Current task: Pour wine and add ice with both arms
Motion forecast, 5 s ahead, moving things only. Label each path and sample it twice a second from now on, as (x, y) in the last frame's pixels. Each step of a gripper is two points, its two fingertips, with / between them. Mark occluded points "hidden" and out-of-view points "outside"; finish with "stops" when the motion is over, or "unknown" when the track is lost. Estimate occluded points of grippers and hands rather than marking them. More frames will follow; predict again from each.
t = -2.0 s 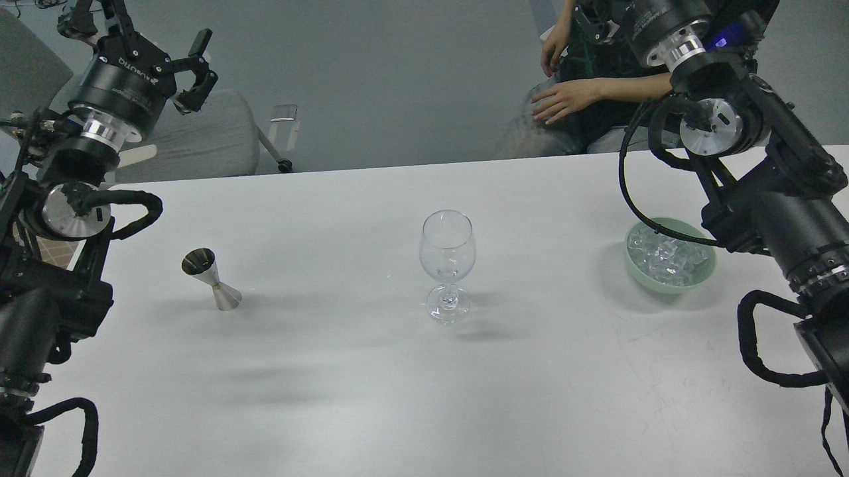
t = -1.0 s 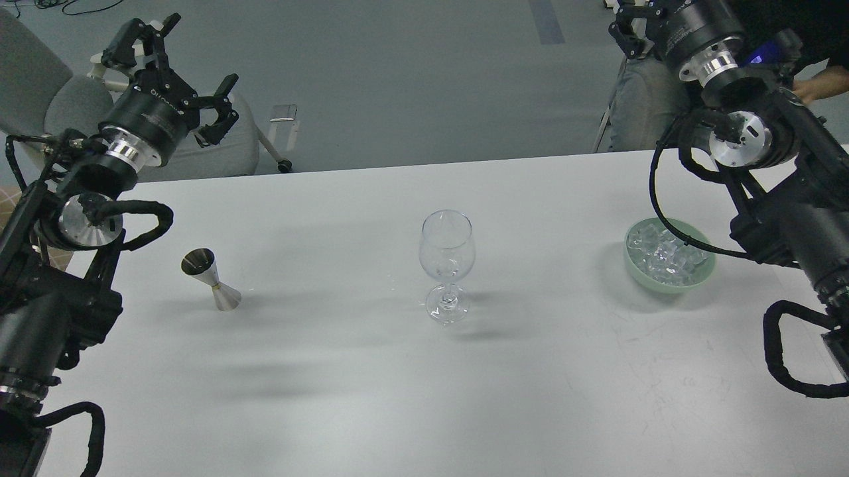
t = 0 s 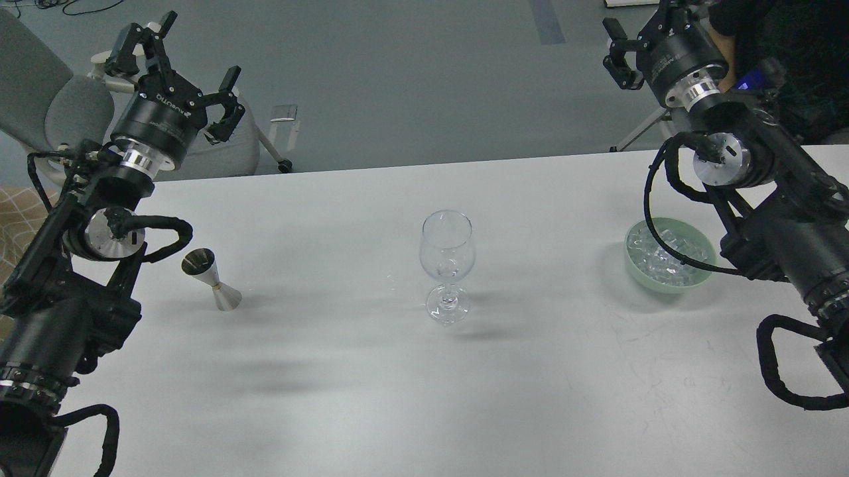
robot's left gripper: (172, 14)/(233, 64) (188, 19)/(247, 68) (207, 24)/(264, 74) (148, 82)/(216, 128) (124, 223)/(191, 255) (135, 272)/(195, 296) (162, 275)/(218, 297) (170, 272)/(224, 294) (189, 266)/(240, 288) (206, 262)/(239, 277) (213, 259)/(233, 268)
robot's right gripper: outside/(609, 19) outside/(596, 24) outside/(595, 33) outside/(598, 39) outside/(597, 38) outside/(603, 36) outside/(607, 36) outside/(602, 39) outside/(604, 42) outside/(607, 41) outside/(601, 46)

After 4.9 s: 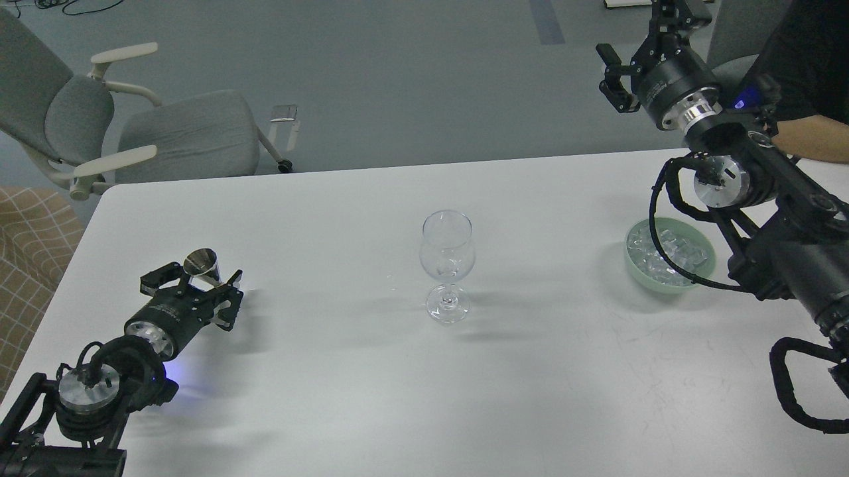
steel jigger: (212, 280) (216, 276) (230, 240) (251, 188) (301, 177) (340, 175) (366, 181) (383, 192) (392, 196) (403, 194) (402, 191)
robot's left gripper: (212, 260)/(234, 269) (224, 264)/(224, 264) (239, 237)/(239, 237) (265, 177)/(265, 177) (317, 171)/(317, 171) (352, 174)/(352, 174) (380, 179)/(380, 179) (396, 187)/(396, 187) (402, 188)/(402, 188) (410, 186)/(410, 186) (407, 179)/(407, 179)

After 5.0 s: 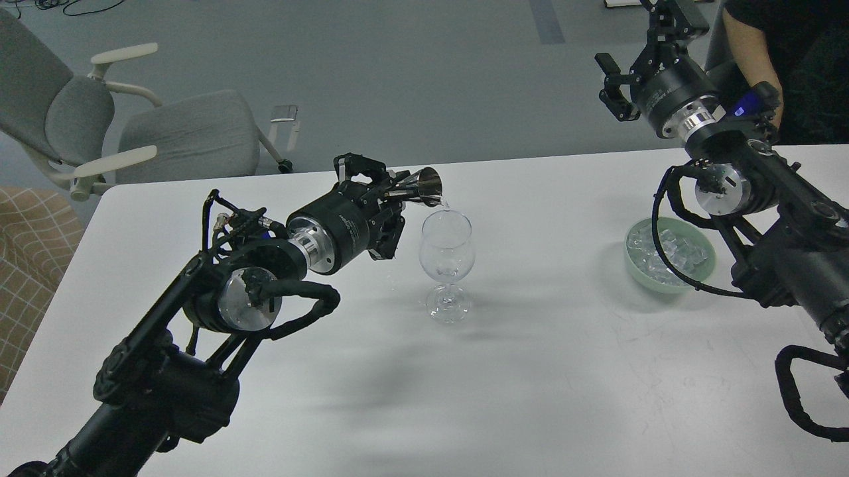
steel jigger: (402, 191) (403, 187) (412, 184) (411, 181) (413, 177) (413, 173) (387, 138) (298, 149) (256, 221) (242, 249) (241, 266)
robot's left gripper: (407, 179)/(407, 179) (406, 172)/(406, 172) (414, 167)/(414, 167) (411, 164)/(411, 164) (413, 151)/(413, 151) (412, 145)/(412, 145) (396, 119)/(396, 119) (304, 138)/(304, 138) (260, 223)/(260, 223) (246, 241)/(256, 244) (243, 247)/(261, 253)

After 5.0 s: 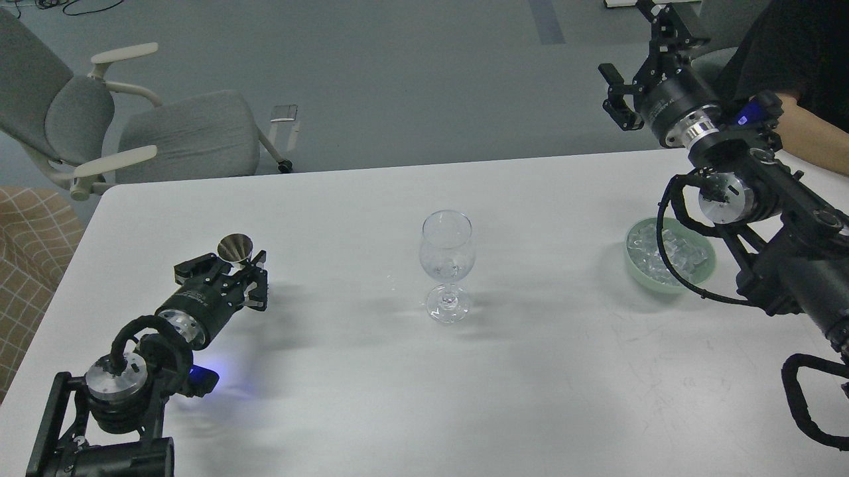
robot's left gripper: (243, 247)/(261, 253) (238, 246)/(265, 255) (222, 246)/(274, 264) (192, 278)/(246, 298) (90, 231)/(159, 257) (112, 126)/(160, 179) (155, 55)/(203, 112) (209, 55)/(257, 110) (212, 59)/(261, 113) (224, 59)/(273, 113) (224, 59)/(273, 113)
robot's right gripper: (639, 8)/(604, 66) (638, 8)/(602, 67) (640, 8)/(604, 66) (642, 7)/(607, 65) (641, 8)/(606, 66) outside/(631, 54) (708, 55)/(716, 96) (705, 193)/(756, 174) (675, 251)/(721, 227) (661, 252)/(693, 237) (647, 256)/(676, 242)

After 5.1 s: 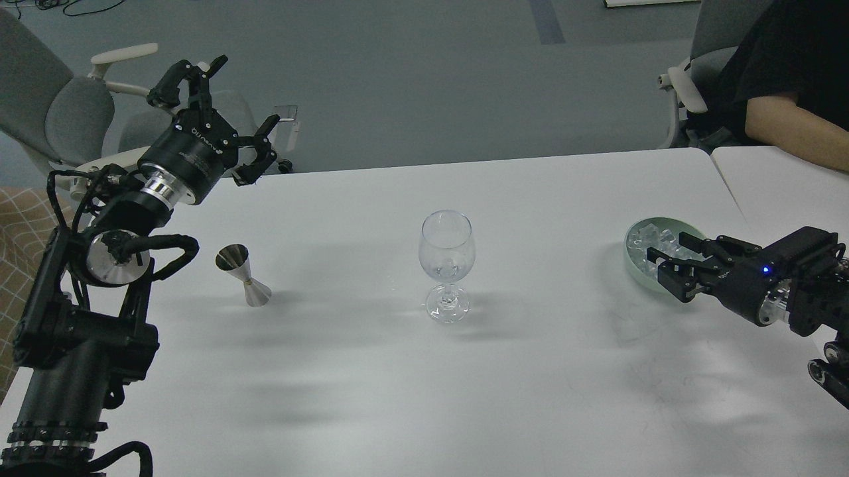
clear ice cube: (662, 257) (662, 253) (668, 235) (640, 174) (524, 188) (477, 197) (463, 201) (450, 209) (439, 216) (435, 215) (447, 263)
robot's right gripper: (647, 258)/(676, 244) (653, 257)/(667, 251) (664, 248)/(664, 248) (645, 186)/(645, 186) (525, 199)/(525, 199) (475, 211)/(475, 211) (463, 214)/(463, 214) (450, 223)/(450, 223) (436, 233)/(441, 223) (430, 237)/(441, 217) (429, 245)/(457, 192)

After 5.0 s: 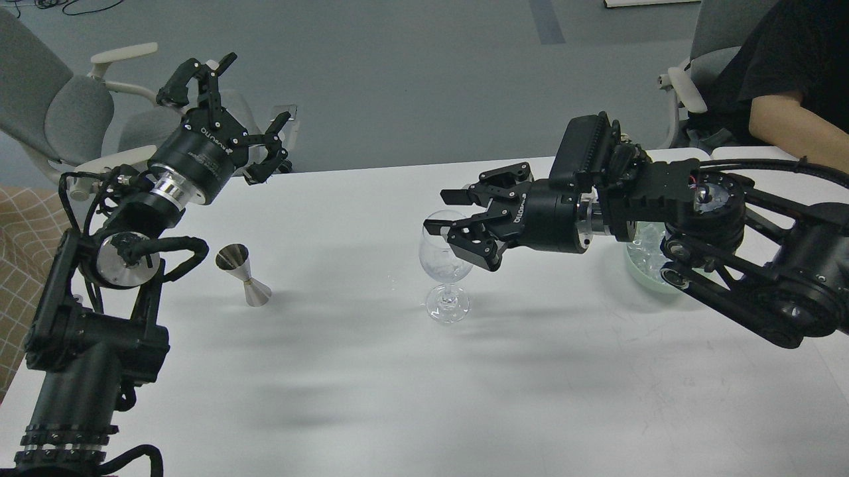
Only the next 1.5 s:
robot's left gripper: (233, 57)/(283, 110) (229, 54)/(279, 108) (172, 39)/(228, 87) (183, 33)/(234, 79)
robot's right gripper: (429, 243)/(457, 189) outside outside outside

